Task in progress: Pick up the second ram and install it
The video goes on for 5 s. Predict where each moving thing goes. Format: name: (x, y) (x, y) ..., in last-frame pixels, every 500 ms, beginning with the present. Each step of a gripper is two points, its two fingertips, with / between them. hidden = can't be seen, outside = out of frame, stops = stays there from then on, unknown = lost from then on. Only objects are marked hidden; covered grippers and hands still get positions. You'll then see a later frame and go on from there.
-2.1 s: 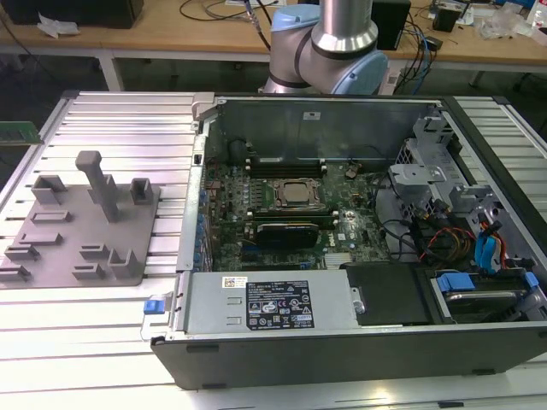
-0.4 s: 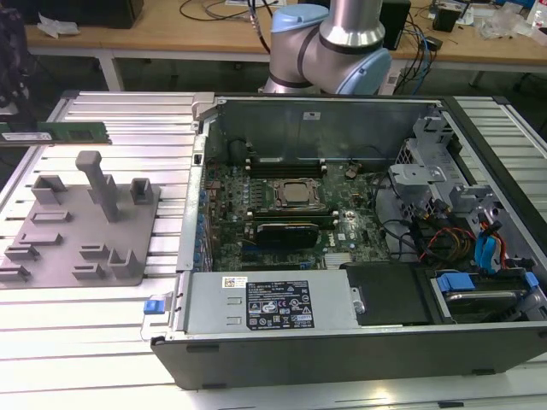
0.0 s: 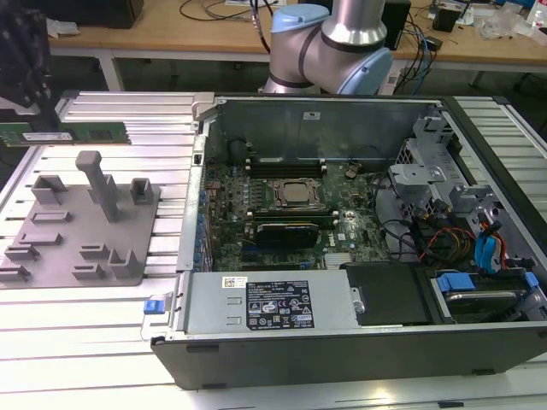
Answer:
green RAM stick: (62, 133) (81, 133) (102, 133) (127, 133) (157, 133) (188, 134) (219, 134) (250, 134) (274, 140) (294, 146) (304, 150)
gripper: (48, 148)/(48, 148) (72, 147)/(72, 147) (98, 147)/(98, 147) (121, 147)/(121, 147) (152, 146)/(152, 146) (180, 146)/(180, 146) (200, 146)/(200, 146) (229, 146)/(229, 146) (260, 149)/(260, 149) (283, 156)/(283, 156) (292, 159)/(292, 159)

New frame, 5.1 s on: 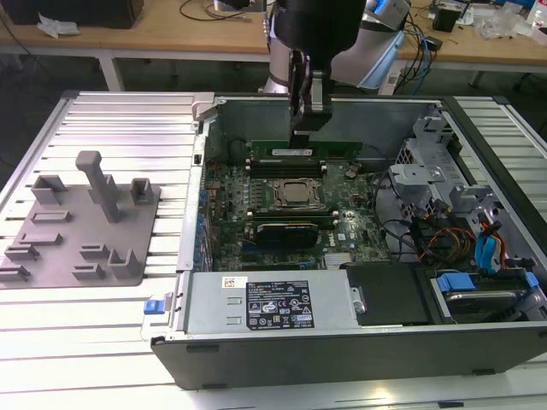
green RAM stick: (306, 150) (309, 152) (310, 152) (311, 156) (311, 159) (312, 162) (310, 170) (309, 174) (307, 177) (306, 180) (305, 182)
gripper: (294, 160)/(294, 160) (297, 160)/(297, 160) (298, 161)/(298, 161) (300, 165)/(300, 165) (301, 168)/(301, 168) (300, 172)/(300, 172) (299, 179)/(299, 179) (298, 180)/(298, 180) (297, 183)/(297, 183) (295, 185)/(295, 185) (294, 190)/(294, 190)

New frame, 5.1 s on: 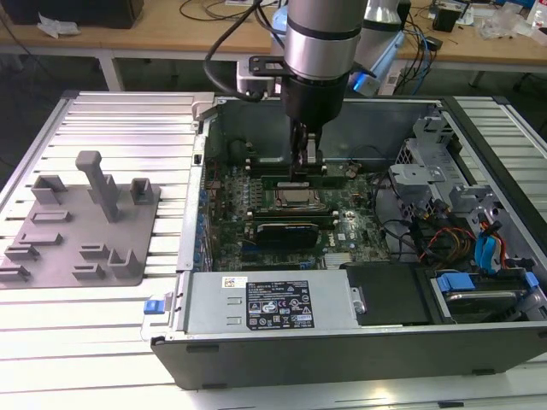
green RAM stick: (304, 183) (304, 184) (304, 184) (304, 184) (303, 187) (302, 190) (301, 193) (300, 196) (298, 198) stops
gripper: (294, 191)/(294, 191) (294, 192)/(294, 192) (294, 193)/(294, 193) (294, 193)/(294, 193) (293, 197)/(293, 197) (293, 198)/(293, 198) (293, 200)/(293, 200) (290, 204)/(290, 204) (287, 208)/(287, 208) stops

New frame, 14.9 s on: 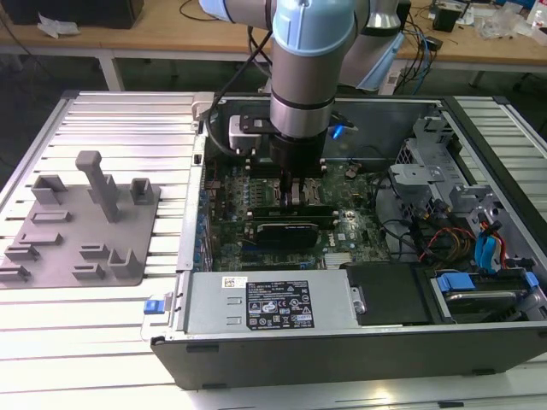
gripper: (283, 221)/(283, 224) (284, 217)/(284, 220) (285, 212)/(285, 215) (292, 212)/(292, 215) (292, 212)/(293, 215) (293, 214)/(293, 214) (293, 212)/(293, 212) (293, 212)/(293, 212) (293, 212)/(293, 212) (295, 212)/(295, 212) (301, 212)/(301, 212)

